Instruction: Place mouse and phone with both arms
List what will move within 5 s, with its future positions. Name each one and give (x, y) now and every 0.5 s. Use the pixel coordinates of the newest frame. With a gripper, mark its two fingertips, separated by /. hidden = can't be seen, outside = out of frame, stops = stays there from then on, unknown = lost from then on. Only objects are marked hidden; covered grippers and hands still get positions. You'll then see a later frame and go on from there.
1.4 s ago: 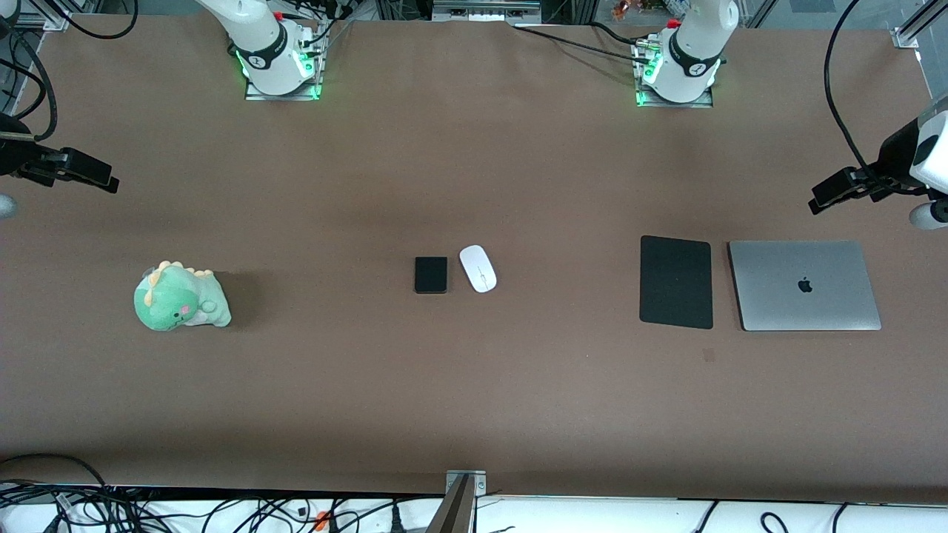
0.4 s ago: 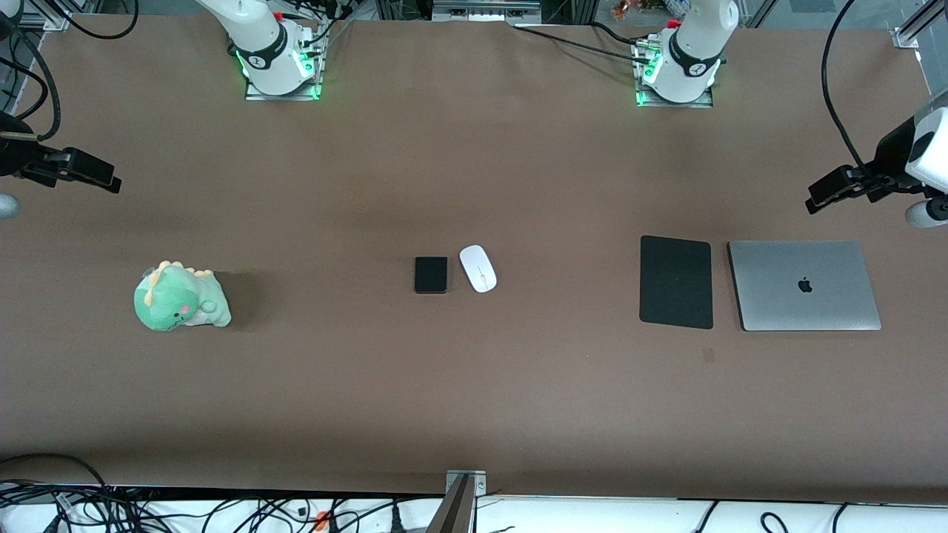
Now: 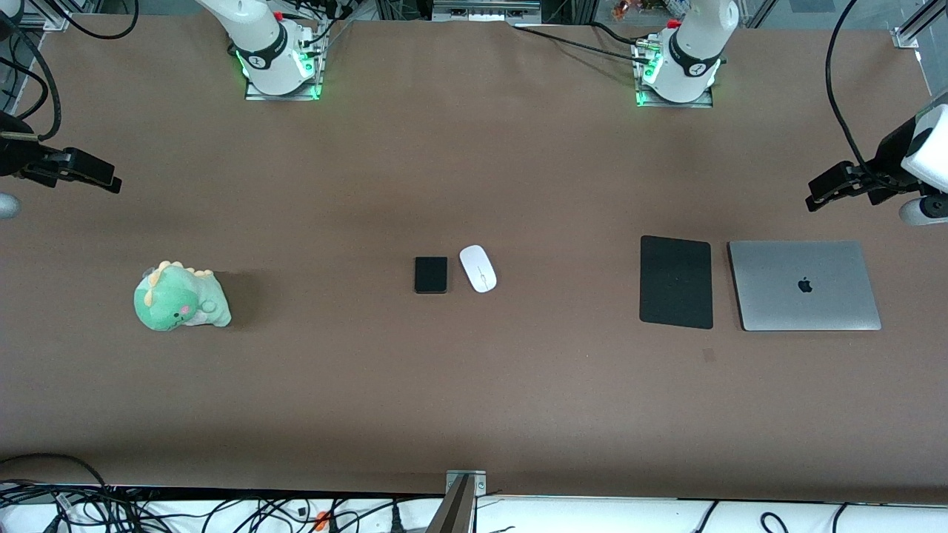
robot's left gripper: (810, 205)/(867, 199) (810, 205)/(867, 201) (807, 210)/(864, 205) (801, 212)/(859, 208) (751, 206)/(807, 204) (646, 231)/(696, 228) (545, 245)/(588, 235) (487, 254)/(522, 235) (458, 264)/(489, 243) (460, 273)/(490, 252) (467, 273)/(488, 261)
robot's right gripper: (59, 182)/(117, 187) (59, 182)/(117, 187) (59, 182)/(117, 187) (59, 182)/(117, 187) (61, 184)/(119, 189) (76, 190)/(133, 193) (116, 203)/(172, 202) (132, 207)/(187, 206) (147, 212)/(200, 212) (158, 212)/(210, 212) (163, 214)/(214, 214)

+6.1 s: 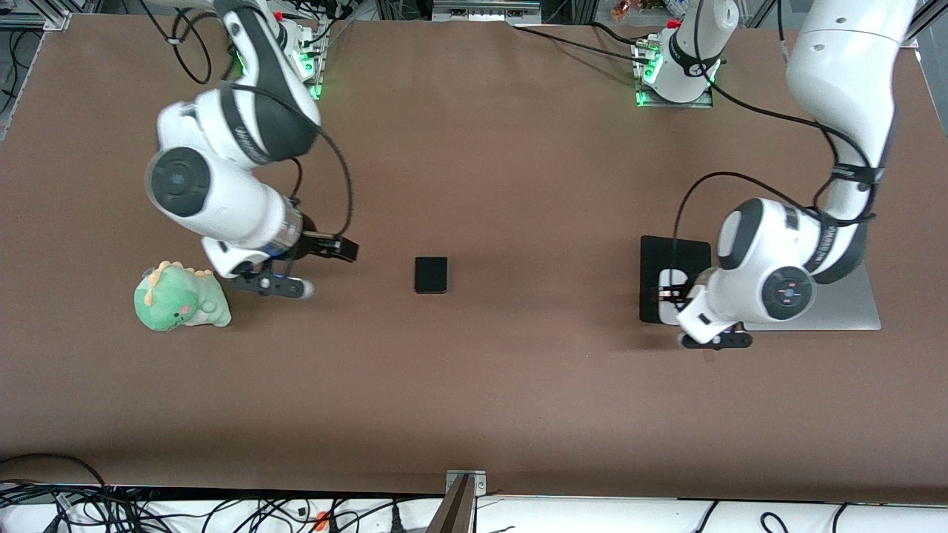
small black folded phone: (431, 274) (431, 274) (431, 274) (431, 274) (431, 274) (415, 277) (367, 284) (319, 292) (285, 298) stops
robot's left gripper: (659, 293)/(686, 293) (664, 287)/(689, 288) (669, 288)/(707, 289) (715, 288)/(760, 287) (808, 212)/(866, 205) (844, 194)/(906, 185) (804, 184)/(864, 172) (806, 182)/(867, 171) (804, 179)/(865, 168) stops
robot's right gripper: (306, 251)/(351, 258) (371, 269)/(411, 275) (403, 268)/(441, 272) (409, 273)/(446, 276) (415, 277)/(451, 278) (413, 277)/(444, 277) (370, 296)/(402, 292) (295, 301)/(327, 302) (270, 296)/(301, 300) (266, 298)/(303, 301) (261, 294)/(300, 297)

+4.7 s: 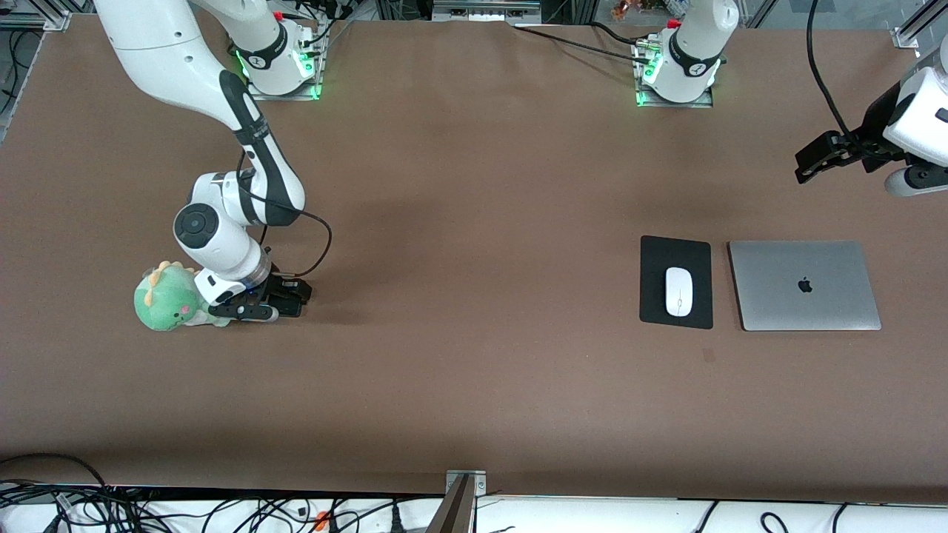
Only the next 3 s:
robot's right gripper: (265, 298)/(302, 301) (252, 291)/(292, 292) (186, 262)/(230, 261) (114, 205)/(167, 203) (58, 169)/(118, 170) (46, 168)/(109, 169) (70, 173)/(127, 176)

